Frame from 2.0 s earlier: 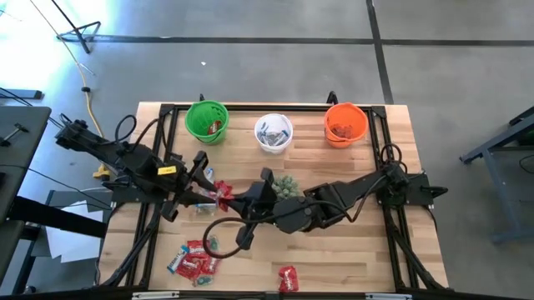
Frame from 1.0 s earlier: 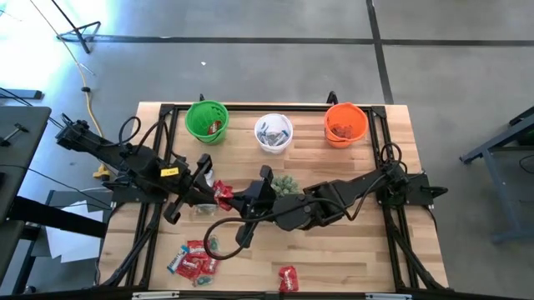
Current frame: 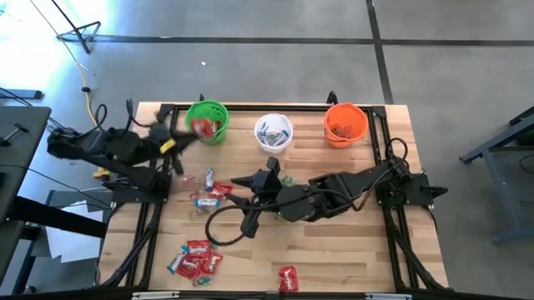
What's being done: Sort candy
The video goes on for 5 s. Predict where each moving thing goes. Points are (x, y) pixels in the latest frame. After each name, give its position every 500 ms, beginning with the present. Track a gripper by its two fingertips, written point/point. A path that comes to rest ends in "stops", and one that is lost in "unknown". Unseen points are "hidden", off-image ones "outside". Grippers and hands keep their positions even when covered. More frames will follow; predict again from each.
red candy packet: (202, 127) (201, 109) (204, 114) (210, 115) (212, 125) stops
robot's left gripper: (200, 133)/(200, 133) (197, 112)/(197, 112) (205, 116)/(205, 116) (210, 115)/(211, 115) (200, 116)/(203, 119) (209, 159)/(210, 161) (207, 182)/(207, 185) (210, 194)/(208, 197) (207, 201)/(205, 203) stops
robot's right gripper: (226, 192)/(232, 180) (230, 175)/(236, 166) (242, 175)/(249, 167) (280, 159)/(286, 151) (287, 160)/(294, 152) (292, 198)/(300, 193) (285, 258)/(293, 255) (293, 278)/(301, 277) (284, 291)/(292, 288) (293, 274)/(301, 271) (298, 271)/(299, 270)

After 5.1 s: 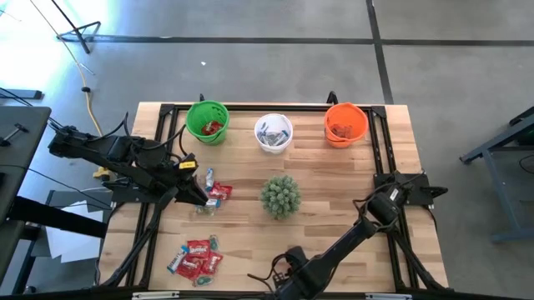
red candy packet: (288, 278) hidden (260, 223) (233, 195) (235, 183) (240, 176) (245, 170) (249, 173) (249, 174) (244, 163) (206, 113)
robot's left gripper: (207, 202)/(205, 205) (207, 202)/(205, 205) (218, 202)/(215, 206) (225, 191)/(223, 196) (227, 189)/(223, 196) (234, 173)/(232, 181) (242, 169)/(240, 177) (249, 171)/(247, 178) (248, 174)/(248, 174) (242, 161)/(242, 161) (206, 114)/(206, 114)
robot's right gripper: (297, 271)/(298, 271) (288, 262)/(288, 262) (259, 230)/(259, 230) (236, 203)/(236, 203) (238, 191)/(238, 191) (245, 186)/(245, 186) (248, 177)/(248, 177) (247, 177)/(247, 177) (247, 179)/(247, 179) (252, 187)/(257, 181) (265, 191)/(271, 185)

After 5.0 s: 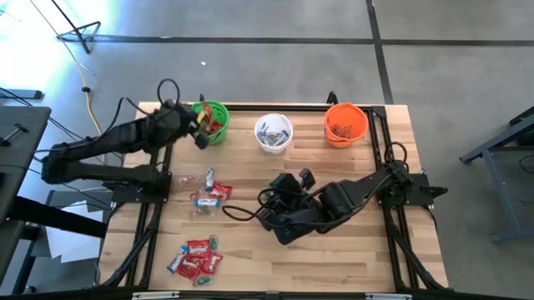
red candy packet: (206, 113) (209, 118) hidden (212, 127) stops
robot's left gripper: (206, 114)/(206, 114) (206, 108)/(209, 111) (223, 157)/(223, 160) (197, 198)/(197, 201) (216, 195)/(216, 199) (231, 196)/(231, 199) (228, 198)/(229, 201) (224, 191)/(223, 194) (222, 192)/(222, 195) (223, 196)/(223, 199) (226, 195)/(225, 197)
robot's right gripper: (265, 191)/(271, 185) (282, 197)/(288, 192) (284, 185)/(291, 180) (282, 183)/(288, 179) (287, 202)/(292, 197) (303, 191)/(307, 185) (327, 178)/(332, 174) (322, 183)/(325, 179) (320, 184)/(324, 180) stops

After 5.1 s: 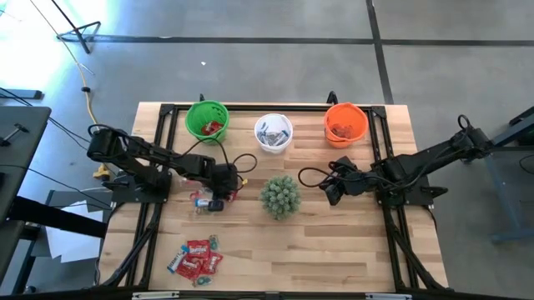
red candy packet: (224, 193) (227, 188) (222, 168) (217, 148) (212, 127) stops
blue and white wrapped candy: (207, 203) (207, 203) (207, 203) (207, 203) (207, 203) (207, 203) (207, 203) (207, 203) hidden hidden (260, 139)
robot's left gripper: (226, 195)/(225, 197) (230, 191)/(230, 191) (224, 141)/(224, 141) (200, 101)/(203, 105) (205, 149)/(207, 153) (189, 187)/(191, 191) (200, 193)/(201, 198) (202, 202)/(203, 207) (205, 201)/(205, 205) (213, 206)/(213, 207) (249, 165)/(249, 165)

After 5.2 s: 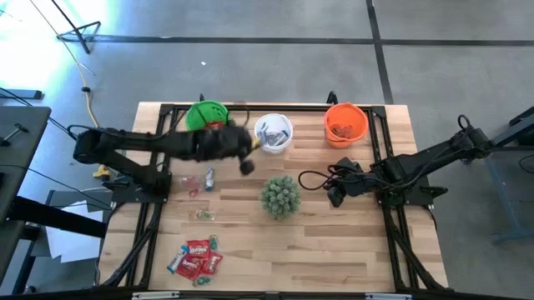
blue and white wrapped candy: (260, 139) (269, 129) (272, 135) stops
blue and white wrapped candy: (209, 178) (209, 178) (209, 178) (209, 178) hidden hidden hidden hidden hidden (274, 119) hidden
robot's left gripper: (259, 144)/(259, 144) (270, 128)/(271, 129) (272, 125)/(273, 130) (229, 179)/(229, 184) (211, 178)/(214, 181) (204, 181)/(208, 183) (211, 183)/(215, 185) (213, 183)/(217, 184) (237, 180)/(237, 180) (269, 132)/(269, 132) (279, 123)/(280, 124)

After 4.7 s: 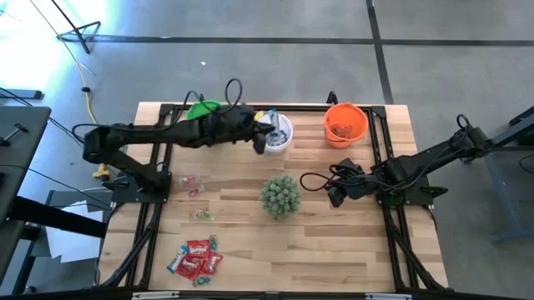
blue and white wrapped candy: (274, 119) hidden hidden (274, 137) stops
robot's left gripper: (274, 127)/(274, 127) (279, 123)/(281, 126) (259, 154)/(260, 158) (213, 221)/(213, 225) (187, 251)/(189, 255) (172, 258)/(175, 262) (175, 257)/(178, 262) (176, 259)/(179, 264) (176, 260)/(177, 261) (180, 250)/(180, 250) (212, 211)/(212, 211)

